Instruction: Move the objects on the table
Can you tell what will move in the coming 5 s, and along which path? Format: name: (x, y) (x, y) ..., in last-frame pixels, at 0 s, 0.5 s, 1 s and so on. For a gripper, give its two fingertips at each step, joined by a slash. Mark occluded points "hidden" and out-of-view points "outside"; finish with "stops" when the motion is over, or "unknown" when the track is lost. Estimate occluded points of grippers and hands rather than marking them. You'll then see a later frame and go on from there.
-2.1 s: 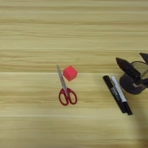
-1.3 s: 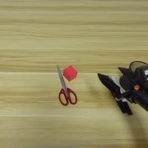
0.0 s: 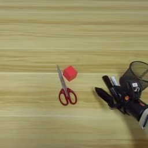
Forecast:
black marker: (114, 94) (114, 95) (110, 95) (109, 95) (108, 95) (107, 96) (105, 96) (105, 96) (105, 96) (105, 96) hidden
white marker with black cap: (122, 96) (124, 96) (122, 96) (120, 96) (118, 96) stops
black robot gripper: (95, 87)/(114, 86) (94, 89)/(113, 87) (91, 89)/(109, 87) (87, 89)/(107, 87) (86, 88)/(106, 86) (85, 86)/(104, 84) (84, 84)/(102, 81) (80, 80)/(98, 75) (73, 76)/(91, 69) (68, 76)/(85, 67) (65, 75)/(82, 66)

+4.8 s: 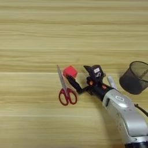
red cube: (70, 74) (70, 74) (70, 74) (70, 74) (71, 75) (73, 76) (74, 77) (78, 81) (84, 84) (87, 85) (86, 86)
black robot gripper: (66, 75)/(83, 66) (64, 75)/(80, 66) (63, 74)/(79, 66) (63, 73)/(75, 67) (64, 74)/(75, 68) (66, 75)/(76, 70) (68, 76)/(78, 72) (72, 80)/(82, 76) (77, 83)/(88, 79) (80, 85)/(91, 81) (79, 89)/(94, 86)

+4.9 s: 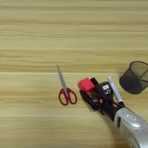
red-handled scissors: (65, 89) (65, 89) (65, 89) (65, 89) (65, 89) (65, 89) (65, 89) (63, 90) (60, 91) stops
black robot gripper: (80, 90)/(94, 87) (77, 87)/(93, 82) (74, 85)/(93, 77) (67, 83)/(86, 72) (58, 90)/(76, 77) (56, 96)/(74, 84) (55, 101)/(72, 89) (51, 103)/(68, 90) (48, 105)/(65, 93) (51, 103)/(68, 90) (59, 98)/(76, 83)

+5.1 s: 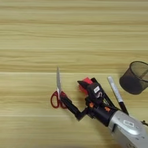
red cube: (87, 86) (87, 86) (87, 86) (87, 86) (87, 86) (87, 86) (87, 86) (79, 90) stops
black marker: (105, 96) (105, 96) (105, 96) (105, 96) (105, 96) (105, 96) (104, 96) (99, 98) (98, 96) (100, 91) (103, 86)
black robot gripper: (60, 97)/(77, 81) (74, 87)/(93, 76) (83, 89)/(102, 78) (85, 93)/(105, 84) (84, 95)/(103, 86) (84, 97)/(104, 89) (86, 95)/(102, 89) (90, 95)/(97, 91) (92, 94)/(97, 92) (94, 89)/(99, 87) (97, 84)/(102, 81)

